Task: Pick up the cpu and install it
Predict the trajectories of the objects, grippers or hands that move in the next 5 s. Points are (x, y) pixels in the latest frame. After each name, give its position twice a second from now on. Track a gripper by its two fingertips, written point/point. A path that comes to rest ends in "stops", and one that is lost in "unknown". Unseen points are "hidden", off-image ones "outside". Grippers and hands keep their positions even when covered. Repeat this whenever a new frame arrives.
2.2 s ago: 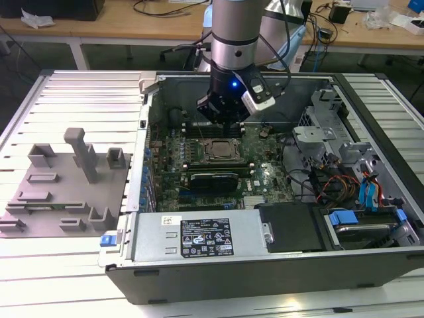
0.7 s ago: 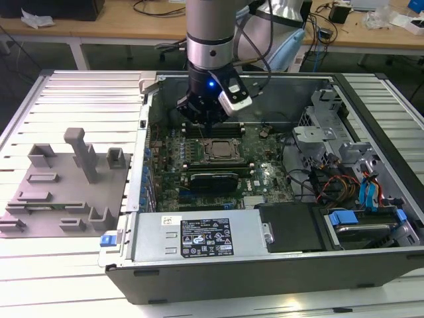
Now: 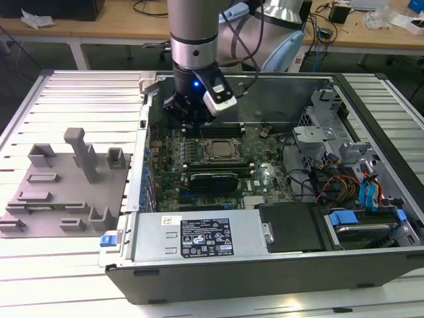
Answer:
metal CPU socket lever: (200, 131) (200, 131) (200, 131) (200, 131) (200, 131) (200, 131) (202, 130) (205, 129) (209, 130) (211, 131) (213, 132)
gripper: (197, 135)/(196, 135) (192, 135)/(192, 135) (189, 132)/(189, 132) (189, 126)/(188, 126) (189, 123)/(189, 123) (193, 123)/(193, 123) (198, 124)/(198, 124) (203, 124)/(203, 124) (206, 124)/(206, 124) (206, 124)/(206, 124) (212, 125)/(211, 125)

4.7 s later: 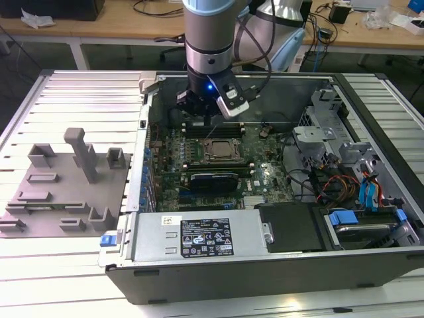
gripper: (207, 124)/(207, 124) (214, 125)/(213, 125) (216, 126)/(215, 126) (216, 126)/(215, 126) (216, 128)/(216, 128) (216, 131)/(216, 131) stops

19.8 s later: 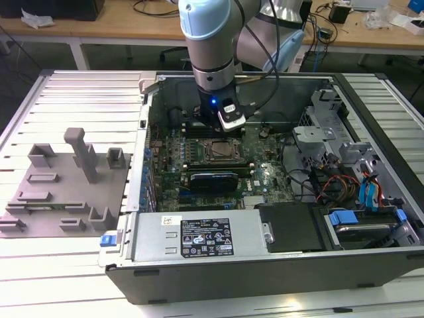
gripper: (225, 137)/(225, 137) (225, 138)/(225, 138) (225, 137)/(225, 137) (225, 133)/(225, 133) (224, 137)/(224, 137) (223, 143)/(223, 143) (221, 144)/(221, 144) (220, 147)/(220, 147) (223, 153)/(222, 153) (224, 149)/(224, 149) (225, 146)/(224, 146)

